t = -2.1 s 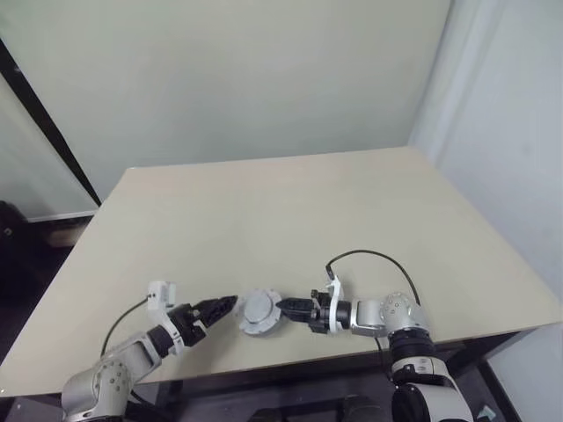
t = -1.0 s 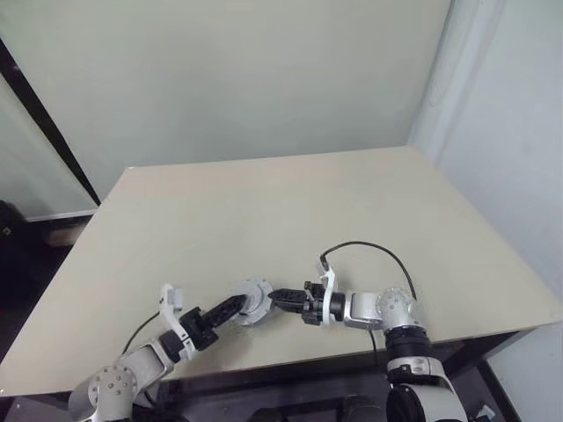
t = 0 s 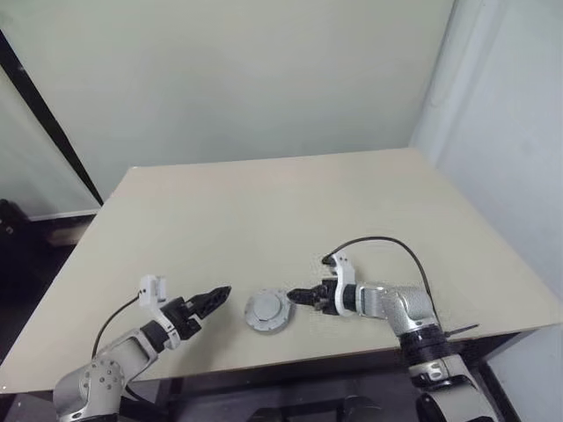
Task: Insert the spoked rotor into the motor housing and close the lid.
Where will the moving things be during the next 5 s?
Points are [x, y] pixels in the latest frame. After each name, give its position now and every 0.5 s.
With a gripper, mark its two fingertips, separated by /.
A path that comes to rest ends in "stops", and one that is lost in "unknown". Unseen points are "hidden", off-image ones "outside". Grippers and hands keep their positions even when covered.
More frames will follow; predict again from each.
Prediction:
left gripper: [230, 287]/[226, 296] [212, 302]/[232, 308] [221, 311]/[235, 321] [225, 311]/[232, 315] [224, 311]/[230, 314] [241, 308]/[246, 309] [252, 303]/[257, 306] stops
right gripper: [287, 295]/[292, 301] [281, 302]/[295, 273] [273, 320]/[281, 287] [266, 324]/[274, 291] [259, 319]/[270, 292] [259, 319]/[271, 292] [262, 320]/[274, 292] [268, 310]/[281, 293] [283, 307]/[289, 311] [276, 304]/[288, 313] [273, 303]/[288, 315]

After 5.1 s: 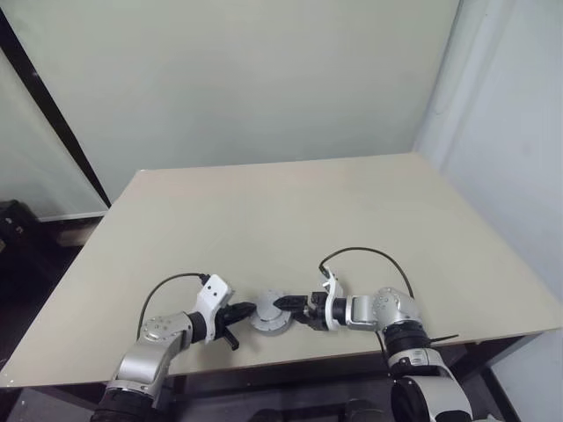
gray motor housing with lid: [272, 312] [271, 313] [267, 312] [263, 309] [255, 295] [253, 296] [252, 297] [238, 286] [199, 266] [178, 270] [170, 274]
left gripper: [252, 304]/[257, 307] [251, 304]/[256, 307] [243, 302]/[251, 306] [231, 292]/[243, 300] [233, 282]/[229, 291] [240, 283]/[235, 294] [247, 285]/[241, 298] [241, 275]/[232, 287] [209, 257]/[192, 264] [189, 260]/[172, 268] [181, 262]/[165, 274]
right gripper: [273, 303]/[288, 315] [279, 311]/[287, 319] [279, 310]/[286, 318] [276, 307]/[283, 316] [273, 291]/[278, 300] [277, 281]/[282, 289] [281, 271]/[286, 279] [288, 265]/[293, 269] [280, 278]/[289, 262] [277, 296]/[287, 272] [278, 301]/[290, 272]

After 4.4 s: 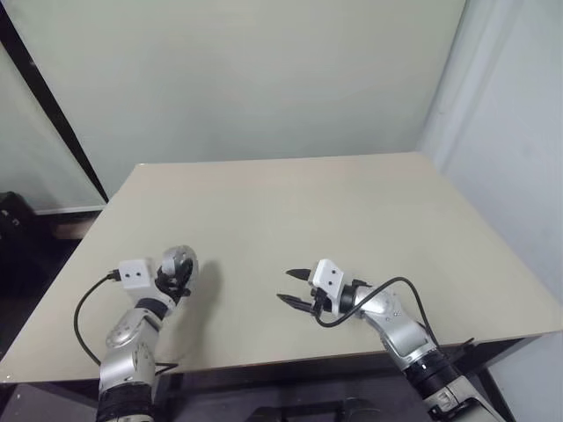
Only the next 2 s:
gray motor housing with lid: [179, 269] [171, 273] [163, 278] [155, 286] [143, 295]
left gripper: [190, 259]/[173, 267] [183, 262]/[166, 273] [176, 264]/[159, 278] [165, 269]/[152, 289] [157, 273]/[142, 297]
right gripper: [276, 295]/[286, 273] [278, 300]/[289, 272] [279, 305]/[292, 271] stops

